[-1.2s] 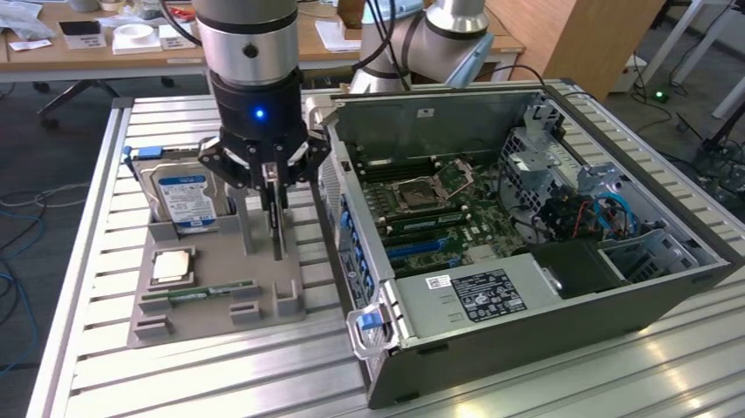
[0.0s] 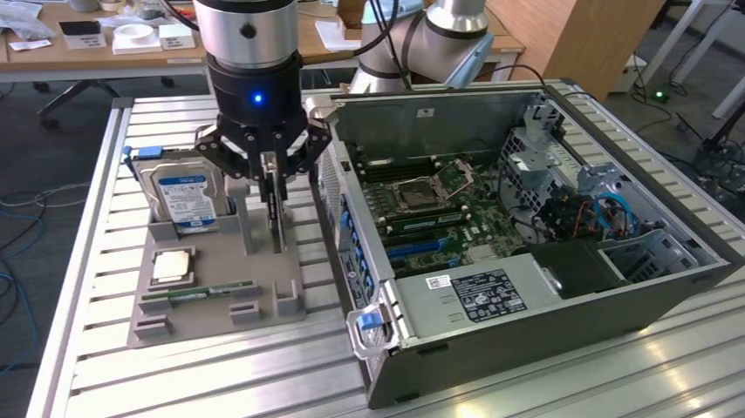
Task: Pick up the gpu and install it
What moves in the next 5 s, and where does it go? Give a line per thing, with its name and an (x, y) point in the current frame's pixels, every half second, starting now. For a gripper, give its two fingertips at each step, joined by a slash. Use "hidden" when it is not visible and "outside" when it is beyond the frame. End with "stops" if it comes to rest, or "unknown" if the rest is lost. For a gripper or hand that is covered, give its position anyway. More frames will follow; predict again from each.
graphics card: (275, 208) (274, 205) (274, 203) (274, 200) (273, 196) (273, 189) (272, 182) (272, 176) (271, 170) (271, 163) (270, 157)
gripper: (281, 196)/(266, 197) (281, 196)/(266, 197) (281, 195)/(266, 196) (280, 191)/(266, 192) (280, 186)/(265, 187) (280, 181)/(264, 182) (279, 175)/(264, 176) (278, 169)/(263, 170) (278, 163)/(262, 164) (278, 156)/(261, 157) (277, 151)/(261, 152)

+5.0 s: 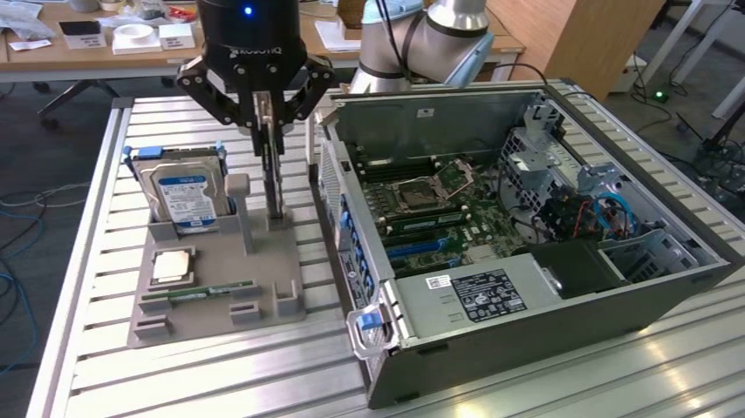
graphics card: (270, 157) (270, 151) (269, 146) (269, 141) (268, 138) (268, 136) (269, 136) (273, 136) (282, 135) (292, 134) (301, 133)
gripper: (277, 151)/(261, 152) (276, 145)/(260, 146) (276, 141)/(260, 142) (276, 136)/(259, 137) (276, 134)/(259, 135) (276, 134)/(259, 135) (276, 133)/(259, 134) (280, 133)/(263, 133) (287, 132)/(271, 133) (297, 131)/(280, 132) (305, 130)/(288, 131)

